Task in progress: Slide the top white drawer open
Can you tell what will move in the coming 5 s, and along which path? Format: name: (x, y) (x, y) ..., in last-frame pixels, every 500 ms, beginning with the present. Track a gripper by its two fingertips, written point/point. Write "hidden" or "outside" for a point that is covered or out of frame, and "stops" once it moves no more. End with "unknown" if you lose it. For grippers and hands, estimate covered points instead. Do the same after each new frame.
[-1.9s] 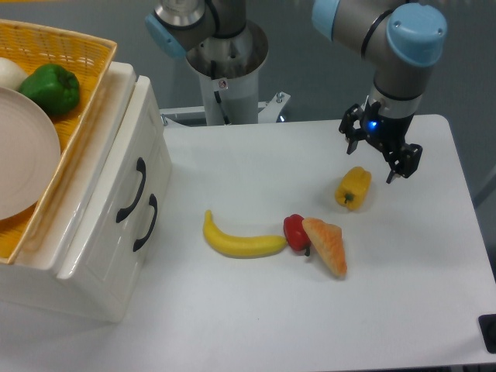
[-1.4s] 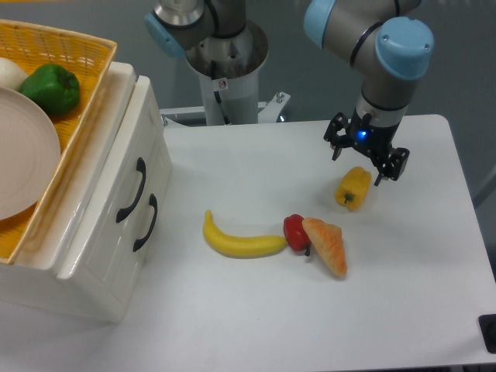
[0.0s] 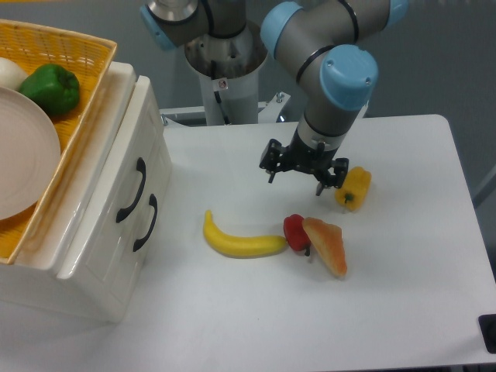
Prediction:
gripper: (317, 191)/(273, 180) (285, 189)/(241, 181) (243, 198)/(198, 190) (215, 200)/(170, 188) (202, 200)/(157, 187) (193, 203)/(149, 189) (188, 203)/(144, 189) (183, 203)/(139, 188) (181, 204)/(137, 189) stops

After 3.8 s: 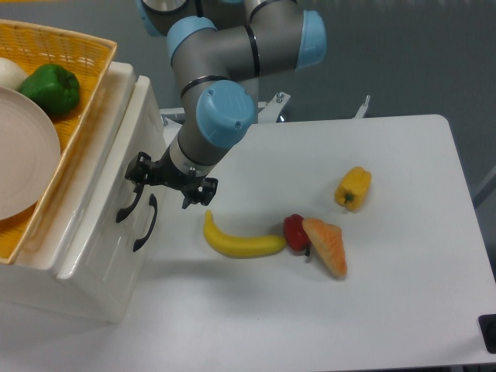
white drawer with black handle: (56, 181) (56, 181) (56, 181) (56, 181) (58, 182) (60, 182) (64, 183) (65, 184) (69, 185) (74, 186) (77, 187)
gripper: (182, 203)/(138, 188) (177, 205)/(133, 190) (178, 207)/(134, 191) (181, 208)/(138, 193) (182, 209)/(138, 194) (186, 209)/(142, 194) (190, 210)/(146, 195) (191, 213)/(147, 198) (196, 213)/(152, 199) (200, 216)/(155, 201) (204, 218)/(159, 204)

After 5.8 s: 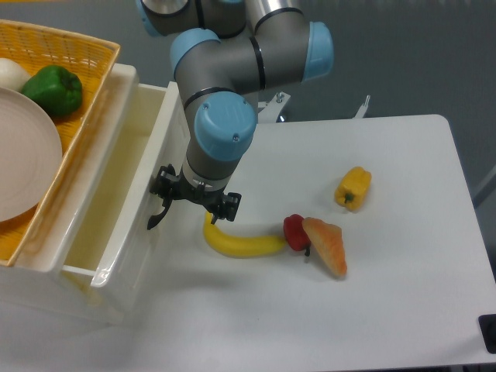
white drawer with black handle: (85, 188) (92, 188) (104, 190) (117, 192) (126, 193) (135, 195) (140, 195) (145, 196) (152, 197) stops
gripper: (211, 218)/(167, 203) (220, 221)/(176, 203) (231, 223)/(187, 206) (245, 223)/(201, 207) (253, 223)/(209, 209) (263, 223)/(219, 209) (269, 223)/(224, 210) (272, 225)/(227, 211) (280, 227)/(235, 213) stops

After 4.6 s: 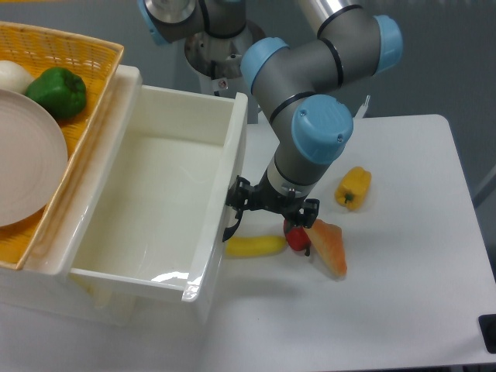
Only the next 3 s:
gripper: (285, 228)/(240, 215) (280, 227)/(236, 215) (271, 228)/(228, 215) (274, 226)/(231, 213) (274, 226)/(231, 213) (276, 225)/(233, 213) (286, 225)/(242, 212)

